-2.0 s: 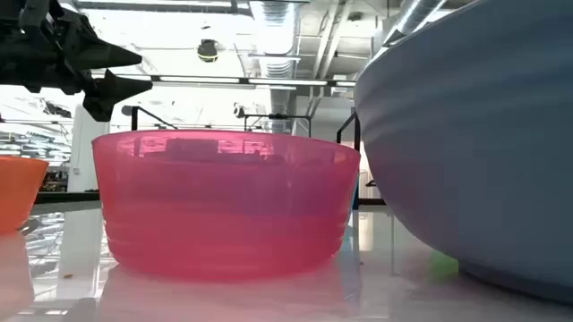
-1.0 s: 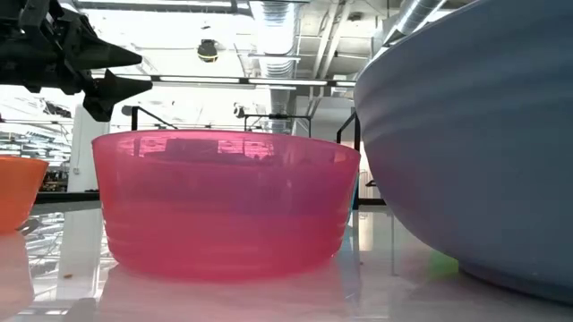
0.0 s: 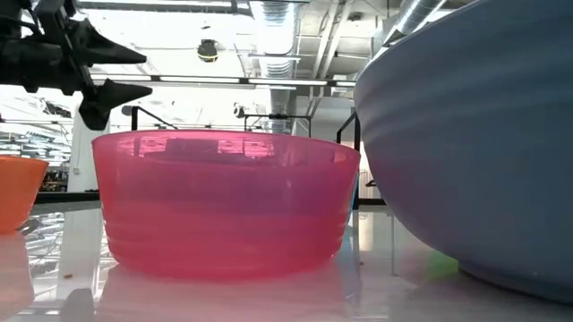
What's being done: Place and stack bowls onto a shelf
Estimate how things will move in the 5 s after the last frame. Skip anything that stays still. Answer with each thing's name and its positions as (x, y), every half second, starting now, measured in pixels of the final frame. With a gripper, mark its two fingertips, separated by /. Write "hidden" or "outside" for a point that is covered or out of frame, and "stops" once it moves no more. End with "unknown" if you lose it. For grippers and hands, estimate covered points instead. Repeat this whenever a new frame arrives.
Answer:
left gripper: (147, 59)/(153, 90) (152, 55)/(153, 91) (136, 0)/(142, 6) outside outside (147, 0)/(148, 12) (147, 0)/(148, 12) (148, 0)/(147, 17) (148, 0)/(146, 22) (149, 0)/(146, 26) (149, 0)/(146, 28)
right gripper: outside outside outside outside outside outside outside (367, 11)/(374, 17) (326, 70)/(332, 74) (275, 143)/(279, 145) (279, 162)/(284, 164)

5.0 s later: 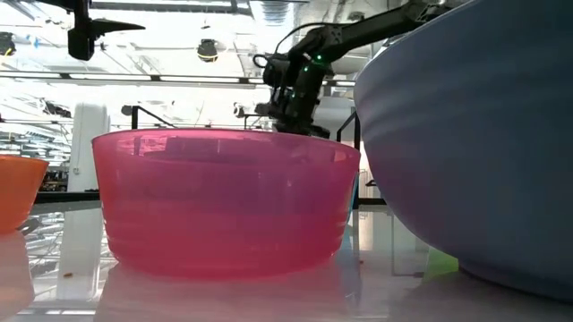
left gripper: (149, 0)/(146, 28) (149, 0)/(146, 28) (149, 0)/(145, 30) (149, 0)/(145, 32) (149, 0)/(145, 33) (149, 0)/(144, 35) (149, 0)/(144, 36) (149, 2)/(144, 37) (149, 4)/(143, 38) stops
right gripper: (279, 162)/(284, 164) (272, 152)/(288, 156) (281, 98)/(290, 102) (295, 138)/(298, 139) (289, 140)/(292, 141) (283, 142)/(287, 142) (276, 140)/(280, 141) (266, 122)/(270, 124) (247, 127)/(252, 130) (242, 170)/(256, 174) (244, 170)/(263, 176)

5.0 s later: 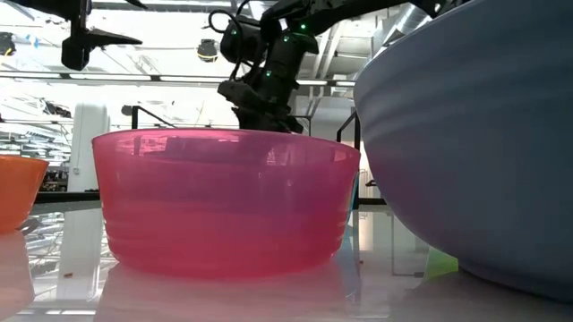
teal bowl: hidden hidden hidden (219, 104) (227, 111) (235, 117) (240, 121) hidden hidden hidden hidden
right gripper: (244, 170)/(263, 176) (250, 148)/(265, 154) (256, 127)/(267, 132) (262, 110)/(269, 115) (263, 113)/(269, 118) (264, 117)/(269, 121) (263, 121)/(269, 125) (258, 128)/(268, 132) (266, 110)/(271, 113) (268, 126)/(271, 128) (283, 103)/(288, 105)

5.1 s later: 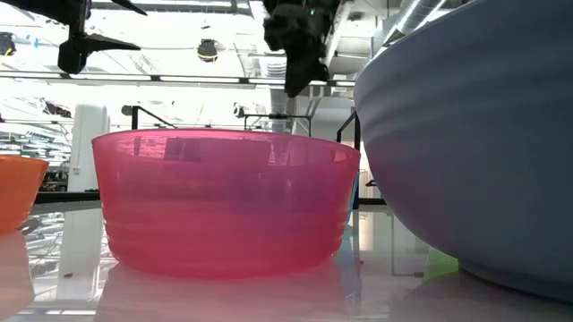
opaque red-orange bowl: hidden hidden hidden hidden hidden hidden hidden hidden (506, 22) (365, 45) (266, 95)
left gripper: (148, 15)/(141, 49) (147, 17)/(141, 50) (147, 18)/(141, 51) (147, 18)/(141, 51) (147, 24)/(138, 56) (146, 26)/(137, 58) (146, 26)/(137, 58) (146, 27)/(137, 59) (146, 29)/(136, 61) stops
right gripper: (287, 96)/(292, 98) (299, 60)/(304, 62) outside outside outside outside outside outside outside outside (288, 90)/(292, 93)

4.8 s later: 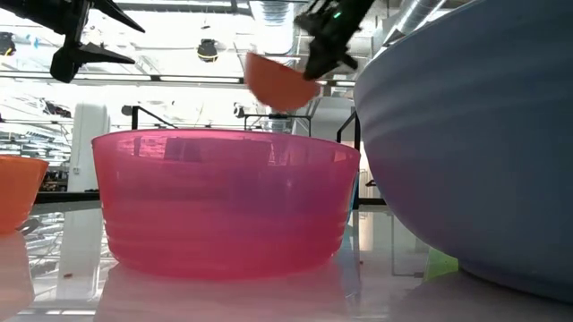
opaque red-orange bowl: (281, 85) (244, 111) (241, 125) (238, 140) stops
right gripper: (303, 77)/(307, 80) (266, 109)/(269, 113) (262, 96)/(269, 101) (259, 83)/(269, 89) (257, 99)/(260, 102) (258, 114)/(261, 117) (261, 120)/(264, 123) (279, 73)/(284, 76) (349, 18)/(355, 20) outside (430, 112)/(492, 116)

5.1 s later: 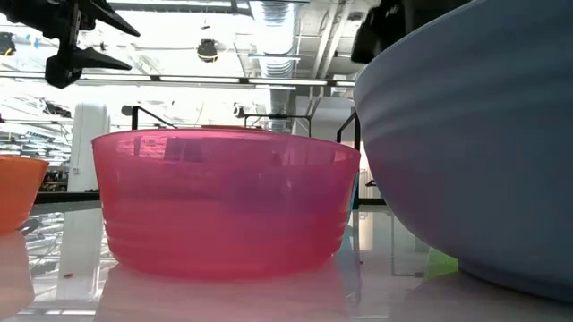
translucent pink bowl: (226, 202) (226, 202) (198, 201) (91, 197) stops
blue-gray ribbed bowl: (483, 148) (480, 147) (472, 124) (413, 32) (254, 26) (243, 72) (240, 108) (240, 131) stops
left gripper: (140, 36)/(132, 68) (137, 40)/(129, 72) (135, 44)/(126, 75) (135, 44)/(126, 75) (137, 45)/(127, 77) (140, 49)/(126, 79) (141, 50)/(125, 79) (141, 50)/(125, 79) (140, 51)/(125, 80) (139, 53)/(124, 82) (138, 56)/(124, 84)
right gripper: (430, 112)/(492, 116) (422, 138)/(463, 142) (430, 143)/(443, 148) outside (283, 23)/(289, 30) (271, 78)/(275, 84) (269, 109)/(275, 115) (266, 114)/(278, 117) (263, 109)/(269, 112) (264, 110)/(268, 113) (273, 121)/(278, 124)

